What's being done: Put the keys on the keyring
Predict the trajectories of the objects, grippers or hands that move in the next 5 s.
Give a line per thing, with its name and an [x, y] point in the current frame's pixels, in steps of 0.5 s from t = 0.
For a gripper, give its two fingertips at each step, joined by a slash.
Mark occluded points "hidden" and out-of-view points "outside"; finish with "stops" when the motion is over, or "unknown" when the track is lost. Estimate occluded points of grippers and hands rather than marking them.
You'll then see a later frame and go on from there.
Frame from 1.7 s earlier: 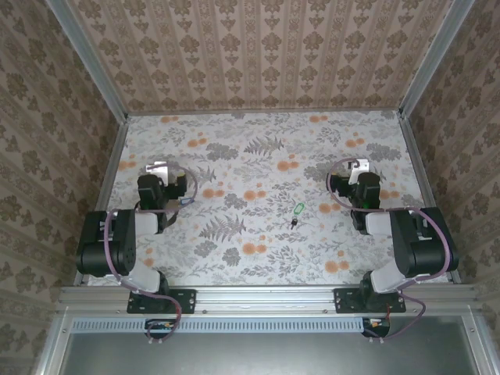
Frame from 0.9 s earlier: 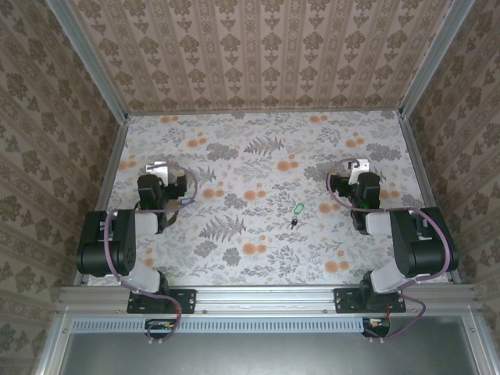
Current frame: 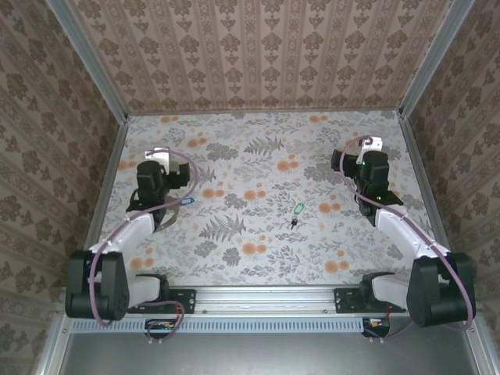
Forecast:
large metal keyring with blue tag: [157, 215] [157, 215] [162, 216] [188, 220] [213, 223] stops
robot's left gripper: [153, 164]/[181, 164] [158, 185]/[185, 177] [165, 208]/[188, 196] [187, 205]/[210, 195] [219, 217]/[242, 211] [211, 206]/[222, 203] [223, 206]/[232, 206] [223, 210]/[231, 209] [227, 211]/[236, 211] [232, 210]/[236, 209] [237, 209]/[240, 209]
robot's right gripper: [340, 151]/[369, 155] [292, 174]/[317, 170] [271, 184]/[293, 176] [285, 169]/[309, 161] [293, 171]/[315, 167] [272, 188]/[287, 184] [273, 197]/[291, 190] [273, 196]/[293, 187] [277, 193]/[298, 184] [279, 191]/[300, 182] [280, 191]/[301, 183]

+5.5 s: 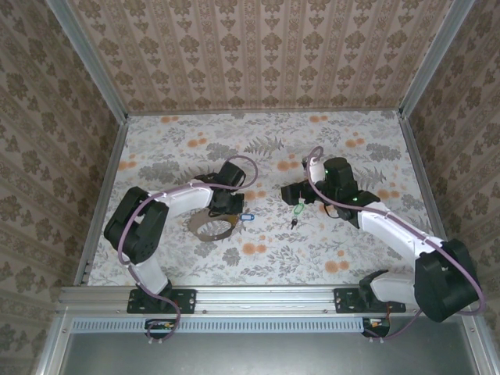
large metal keyring with blue tag: [213, 224] [217, 218] [250, 221] [262, 223] [256, 224] [251, 225] [248, 226] [250, 229] [252, 231] [252, 235] [249, 240]
robot's left gripper: [235, 210]/[235, 210] [236, 197]/[237, 197] [244, 200]/[244, 200] [251, 205]/[251, 205] [252, 207]/[252, 207] [253, 208]/[253, 208] [253, 208]/[253, 208] [252, 206]/[252, 206] [251, 210]/[251, 210] stops
robot's right gripper: [283, 189]/[304, 180] [283, 187]/[304, 178] [277, 194]/[286, 181] [269, 201]/[271, 193] [261, 213]/[261, 207] [255, 217]/[254, 214] [252, 217]/[252, 216] [253, 224]/[252, 211] [256, 211]/[257, 198] [254, 213]/[255, 201] [255, 219]/[255, 207]

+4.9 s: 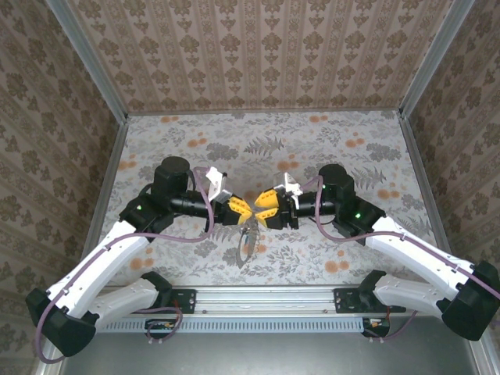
large metal keyring with blue tag: [248, 242] [250, 232] [256, 229] [248, 228] [249, 225] [254, 224] [255, 225] [253, 228] [253, 224] [253, 232] [256, 232]
robot's left gripper: [251, 213]/[251, 213] [251, 212]/[251, 212] [252, 211]/[252, 211] [242, 197]/[243, 209] [239, 199]/[239, 210] [247, 202]/[246, 212] [251, 199]/[250, 208] [253, 203]/[253, 203] [253, 204]/[253, 204] [254, 212]/[254, 212] [254, 213]/[254, 213]
robot's right gripper: [255, 217]/[255, 205] [255, 221]/[254, 211] [252, 216]/[252, 215] [252, 212]/[251, 212] [256, 208]/[256, 208] [256, 206]/[256, 205] [256, 206]/[256, 205] [255, 206]/[255, 205] [264, 209]/[267, 195] [261, 214]/[263, 202] [258, 213]/[258, 213]

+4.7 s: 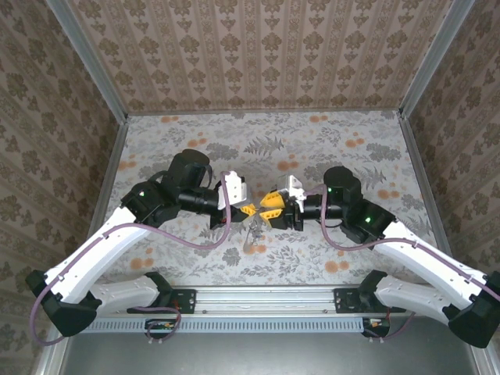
large metal keyring with blue tag: [253, 233] [258, 232] [262, 230] [266, 229] [260, 225] [259, 223] [262, 226] [261, 228] [261, 230] [260, 231] [257, 231]
robot's left gripper: [254, 212]/[254, 212] [254, 213]/[254, 213] [243, 202]/[244, 212] [245, 198]/[245, 209] [246, 199]/[246, 211] [250, 197]/[250, 208] [254, 198]/[254, 208] [255, 202]/[255, 210] [258, 208]/[258, 214] stops
robot's right gripper: [260, 215]/[261, 205] [258, 214]/[258, 213] [264, 209]/[264, 209] [267, 202]/[267, 201] [266, 202]/[266, 201] [265, 198]/[265, 197] [263, 201]/[263, 200] [260, 204]/[260, 203] [261, 210]/[261, 209] stops

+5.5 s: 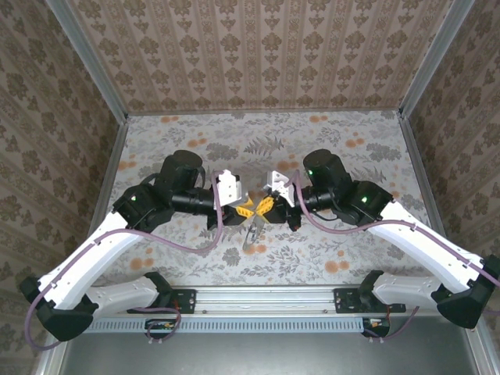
robot's left gripper: [252, 206]/[253, 214] [254, 207]/[254, 215] [253, 213]/[253, 220] [256, 217]/[256, 217] [254, 214]/[254, 214] [253, 213]/[253, 213] [253, 214]/[253, 214] [245, 194]/[247, 206] [248, 207]/[250, 217] [251, 208]/[252, 214] [249, 212]/[249, 212]
robot's right gripper: [257, 213]/[257, 213] [257, 216]/[257, 215] [256, 214]/[256, 214] [256, 220]/[257, 208] [260, 218]/[261, 203] [259, 210]/[259, 209] [257, 213]/[257, 212] [258, 213]/[258, 212] [255, 208]/[255, 207] [255, 212]/[255, 211] [255, 216]/[256, 203]

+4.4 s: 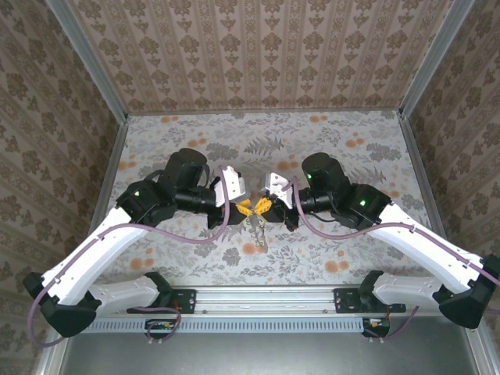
large metal keyring with blue tag: [259, 230] [255, 231] [252, 231] [243, 227] [259, 227] [256, 228] [257, 230] [252, 234] [244, 236] [247, 235] [250, 229]
robot's left gripper: [250, 206]/[251, 214] [251, 213]/[251, 213] [245, 211]/[245, 211] [248, 208]/[248, 209] [251, 207]/[251, 207] [245, 202]/[247, 212] [247, 206]/[248, 210] [241, 212]/[241, 212] [242, 215]/[242, 215] [244, 212]/[244, 212] [246, 209]/[246, 212]
robot's right gripper: [255, 212]/[255, 211] [254, 215]/[255, 207] [261, 214]/[263, 201] [254, 212]/[255, 200] [253, 207]/[253, 206] [254, 205]/[254, 204] [250, 209]/[250, 208] [257, 220]/[258, 205] [257, 218]/[258, 204] [252, 217]/[252, 204] [250, 213]/[250, 212]

